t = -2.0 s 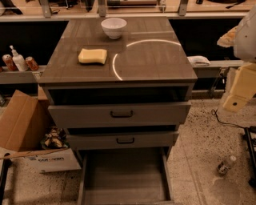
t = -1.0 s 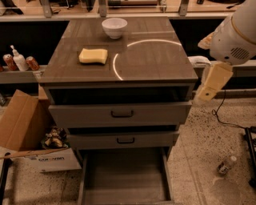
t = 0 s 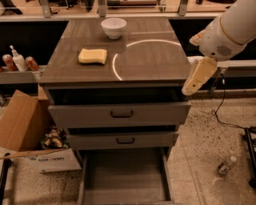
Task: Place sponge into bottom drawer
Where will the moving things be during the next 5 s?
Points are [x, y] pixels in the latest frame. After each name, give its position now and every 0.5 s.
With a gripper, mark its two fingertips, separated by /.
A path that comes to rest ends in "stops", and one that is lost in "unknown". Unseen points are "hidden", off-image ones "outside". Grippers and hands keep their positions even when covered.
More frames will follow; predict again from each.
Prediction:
robot gripper: [186, 92]/[191, 41] [169, 76]/[174, 31] [153, 65]/[159, 25] [148, 66]/[154, 26] [135, 65]/[142, 26] [120, 64]/[129, 28] [110, 64]/[120, 32] [104, 66]/[114, 35] [99, 66]/[109, 37] [95, 67]/[104, 39] [92, 65]/[98, 46]

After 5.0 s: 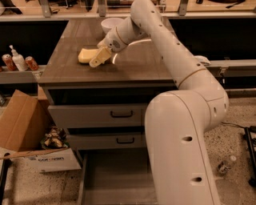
yellow sponge: [93, 56] [91, 57] [92, 57] [94, 58] [96, 64] [93, 79] [89, 111] [94, 117] [111, 131] [126, 151] [130, 157]
robot gripper: [92, 65]/[98, 46] [93, 63]/[95, 50] [95, 62]/[96, 50] [98, 64]/[98, 50] [99, 70]/[99, 55] [97, 87]/[97, 70] [93, 118]/[93, 99] [98, 125]/[98, 106] [114, 139]/[114, 121] [129, 158]/[129, 142] [133, 164]/[134, 148]

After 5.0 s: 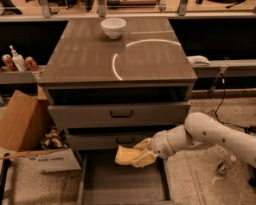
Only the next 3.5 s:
yellow sponge: [130, 157] [132, 160] [138, 165] [142, 169] [144, 169] [145, 169] [146, 167] [148, 177]
robot gripper: [133, 164]/[134, 148] [135, 166]/[136, 152] [141, 171]/[142, 159] [144, 174]/[146, 163] [146, 174]/[148, 164] [147, 173]/[149, 164] [148, 172]/[150, 163] [147, 174]/[152, 165]

